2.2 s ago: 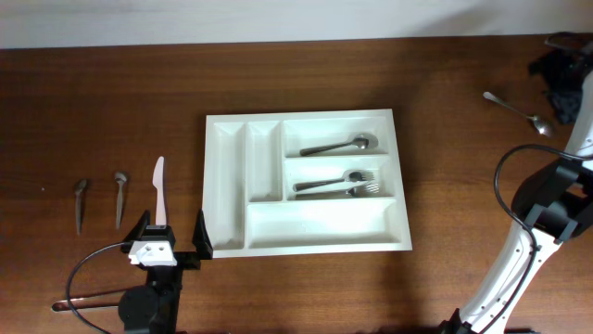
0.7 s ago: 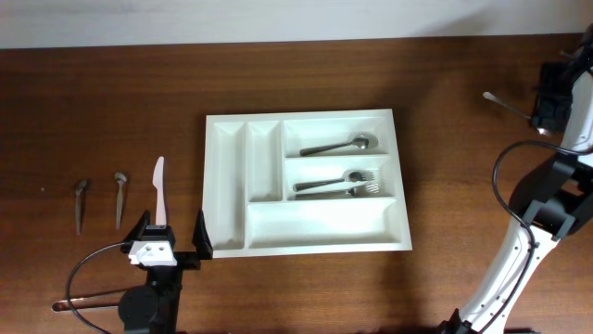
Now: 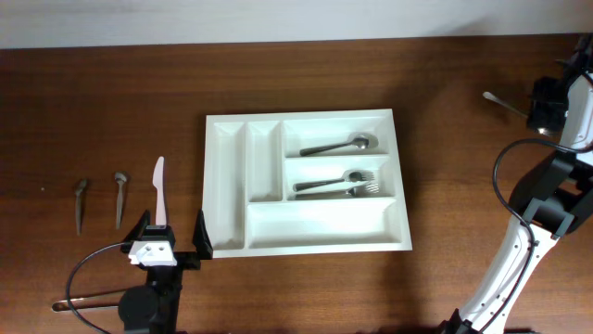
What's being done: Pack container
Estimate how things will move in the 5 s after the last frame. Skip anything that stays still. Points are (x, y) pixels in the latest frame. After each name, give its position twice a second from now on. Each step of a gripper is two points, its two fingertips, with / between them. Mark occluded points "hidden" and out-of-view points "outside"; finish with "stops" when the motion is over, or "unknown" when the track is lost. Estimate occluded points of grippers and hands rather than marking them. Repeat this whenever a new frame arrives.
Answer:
large metal spoon: (521, 114) (521, 114) (521, 114) (521, 114) (521, 114) (520, 114) (518, 118) (516, 128) (517, 134) stops
robot's right gripper: (535, 109)/(532, 123) (549, 90)/(549, 90) (544, 93)/(544, 93) (535, 99)/(535, 99) (524, 95)/(524, 95) (515, 101)/(515, 101) (512, 110)/(512, 110) (510, 129)/(510, 129) (511, 133)/(511, 134) (537, 90)/(537, 90) (558, 124)/(560, 129)

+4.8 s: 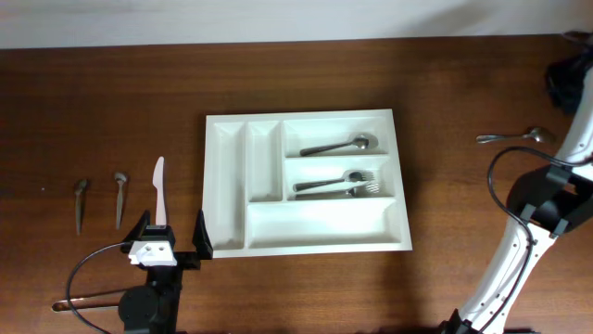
large metal spoon: (517, 136) (517, 136) (517, 136) (517, 136) (517, 136) (517, 136) (517, 136) (518, 138) (519, 139) (524, 112) (465, 113)
robot's right gripper: (554, 102)/(556, 106) (550, 108)/(564, 140) (521, 119)/(535, 153) (513, 126)/(525, 157) (514, 123)/(524, 153) (514, 125)/(523, 154) (509, 132)/(519, 160) (515, 139)/(518, 148) (518, 141)/(518, 141) (523, 111)/(523, 111) (440, 90)/(440, 90)

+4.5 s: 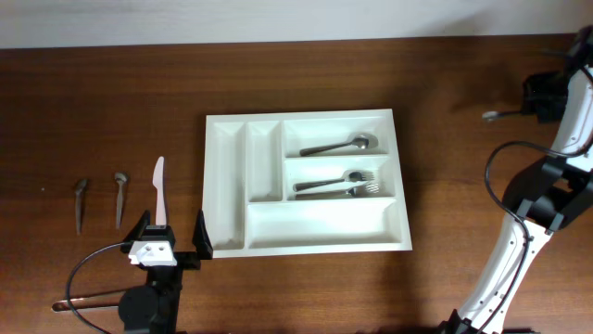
large metal spoon: (524, 112) (465, 113) (406, 114) (347, 115) (344, 126) (341, 137) (337, 148) stops
robot's right gripper: (523, 111)/(523, 111) (440, 90)/(440, 90) (362, 104)/(362, 105) (349, 118)/(349, 120) (348, 127)/(355, 146) (359, 79)/(379, 114) (459, 44)/(492, 75) (494, 93)/(544, 114) (472, 178)/(524, 182) (515, 177)/(568, 183) (565, 170)/outside

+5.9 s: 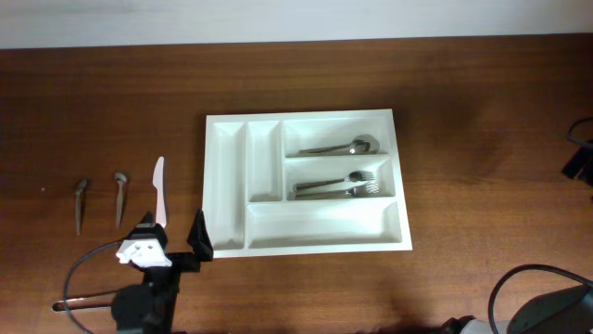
robot's left gripper: (150, 215)/(198, 211) (138, 218)/(189, 206) (107, 282)/(125, 230) (94, 307)/(103, 252) (85, 304)/(90, 252) (97, 324)/(96, 276) (101, 314)/(106, 267) (103, 317)/(108, 270) (108, 323)/(113, 276) (104, 321)/(109, 274) (109, 321)/(114, 276)

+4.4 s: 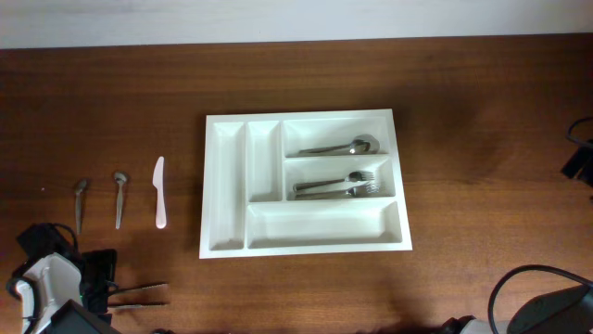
metal tongs: (109, 300) (109, 300) (109, 300) (109, 300) (109, 296) (109, 292) (111, 282) (133, 236) (208, 172) (287, 183) (310, 192)
robot's left gripper: (104, 320)/(109, 274) (109, 322)/(114, 276) (109, 320)/(114, 274) (109, 316)/(116, 270) (109, 316)/(116, 270) (112, 301)/(114, 289) (113, 294)/(114, 290) (134, 243)/(135, 239) (221, 165)/(225, 164) (291, 190)/(294, 192) (305, 181)/(307, 185)

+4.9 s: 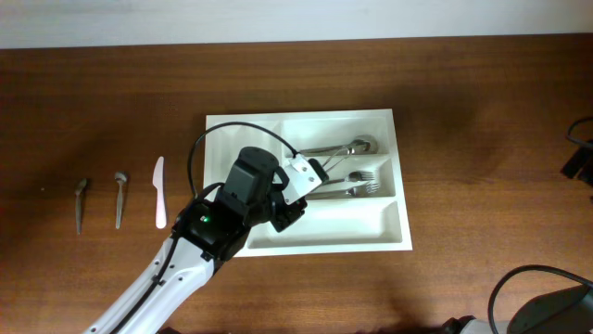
metal tongs: (309, 188) (314, 205) (319, 222) (320, 228) (318, 227) (316, 226) (311, 223) stops
robot's left gripper: (304, 182)/(307, 186) (305, 189)/(307, 193) (326, 222)/(326, 226) (318, 226)/(318, 230) (318, 224)/(318, 230) (317, 220)/(317, 233) (319, 217)/(319, 232) (320, 209)/(321, 235) (334, 138)/(347, 183) (276, 132)/(316, 161) (142, 166)/(190, 155)

